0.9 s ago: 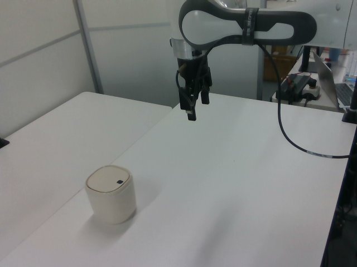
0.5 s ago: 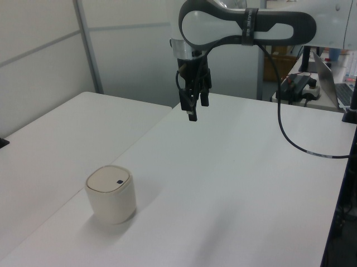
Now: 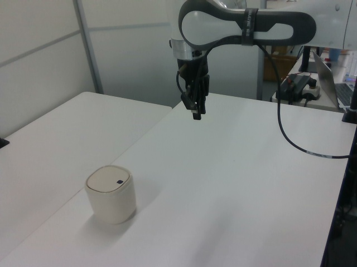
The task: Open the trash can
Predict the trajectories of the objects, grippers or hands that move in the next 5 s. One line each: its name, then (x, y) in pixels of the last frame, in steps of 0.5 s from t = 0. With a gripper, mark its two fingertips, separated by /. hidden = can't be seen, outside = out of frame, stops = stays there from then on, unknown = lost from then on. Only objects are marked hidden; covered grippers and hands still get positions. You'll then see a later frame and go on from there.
cream trash can lid: (108, 179) (108, 179) (108, 179) (108, 179) (108, 179) (108, 179) (108, 180) (103, 174) (93, 161) stops
gripper: (203, 113)/(197, 120) (196, 119)/(196, 119) (159, 132)/(159, 132) (131, 163)/(131, 163) (118, 175)/(118, 175) (114, 181)/(114, 181) (114, 182)/(114, 182) (116, 170)/(116, 170) (140, 145)/(140, 145) (188, 128)/(188, 128) (200, 117)/(195, 123)

